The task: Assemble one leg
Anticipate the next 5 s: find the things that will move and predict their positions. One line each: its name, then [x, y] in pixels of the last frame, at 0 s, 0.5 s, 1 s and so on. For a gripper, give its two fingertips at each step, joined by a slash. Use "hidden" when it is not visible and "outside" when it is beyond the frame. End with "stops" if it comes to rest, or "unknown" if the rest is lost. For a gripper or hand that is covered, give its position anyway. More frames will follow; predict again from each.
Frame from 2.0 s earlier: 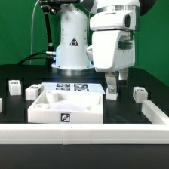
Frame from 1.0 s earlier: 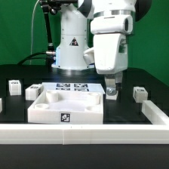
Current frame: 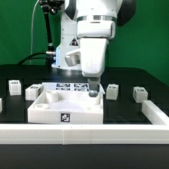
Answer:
white square tabletop: [69, 107] [69, 107] [69, 107] [69, 107] [69, 107] [68, 106] [65, 106] [65, 106] [74, 107] [77, 108] [100, 110]
gripper: [93, 96]/[95, 92] [78, 92]/[82, 88] [79, 94]/[80, 89] [78, 93]/[81, 88] [76, 100]/[79, 93] [76, 101]/[80, 95] [78, 98]/[78, 97] [78, 98]/[78, 97] [81, 100]/[81, 99] [82, 100]/[82, 99] [103, 103]/[102, 102]

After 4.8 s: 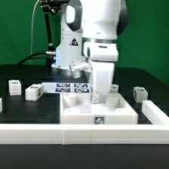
white square tabletop: [95, 109] [106, 112] [115, 114] stops
gripper: [94, 101]/[94, 101] [110, 105]/[109, 104] [113, 106]/[112, 105] [114, 108]/[111, 104] [115, 110]/[110, 102] [118, 99]/[114, 93] [117, 93]/[118, 87] [120, 91]/[135, 88] [133, 89]/[156, 87] [131, 90]/[155, 89] [129, 89]/[152, 89]

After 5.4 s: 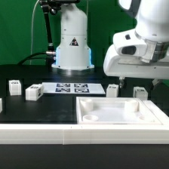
white table leg with tags: [140, 94] [140, 94] [140, 94] [140, 94] [139, 94] [138, 84] [138, 77] [139, 73] [142, 68] [144, 68] [146, 73]
gripper: [126, 88]/[149, 88] [130, 88]/[153, 90] [130, 94]/[152, 96] [128, 96]/[150, 98] [134, 96]/[144, 97] [134, 91]/[144, 91] [133, 74]/[143, 75] [135, 64]/[146, 64] [139, 68]/[151, 67] [141, 60]/[154, 60] [140, 65]/[153, 64]

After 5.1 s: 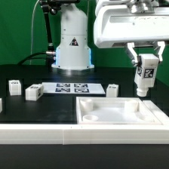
white table leg with tags: [146, 74] [148, 83] [149, 92] [151, 101] [150, 102] [149, 103] [149, 103] [149, 103] [149, 103] [148, 103] [147, 103]
gripper: [141, 64]/[154, 64] [142, 67]/[156, 67] [144, 80]/[158, 79] [145, 92]/[159, 91] [145, 93]/[158, 92] [137, 95]/[165, 93] [136, 94]/[166, 93] [135, 86]/[165, 85] [135, 93]/[165, 90] [134, 93]/[159, 91] [140, 93]/[153, 92]

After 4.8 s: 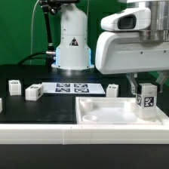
white square tabletop: [114, 115] [115, 115] [117, 115] stops
white table leg with tags: [147, 102] [148, 103] [150, 104] stops
gripper: [140, 93]/[153, 92] [140, 93]/[154, 92] [144, 93]/[158, 94] [145, 93]/[156, 96] [142, 92]/[160, 96] [138, 92]/outside [137, 92]/outside [136, 95]/[166, 93] [145, 95]/[158, 94] [144, 95]/[159, 95] [144, 94]/[158, 96]

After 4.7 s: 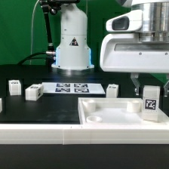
gripper: [144, 94]/[159, 95] [145, 94]/[158, 96] [148, 93]/[156, 97] [142, 91]/[164, 98] [136, 94]/outside [135, 95]/[167, 97] [140, 96]/[163, 96] [144, 96]/[159, 97] [144, 96]/[159, 98] [146, 96]/[156, 99] [143, 95]/[160, 100]

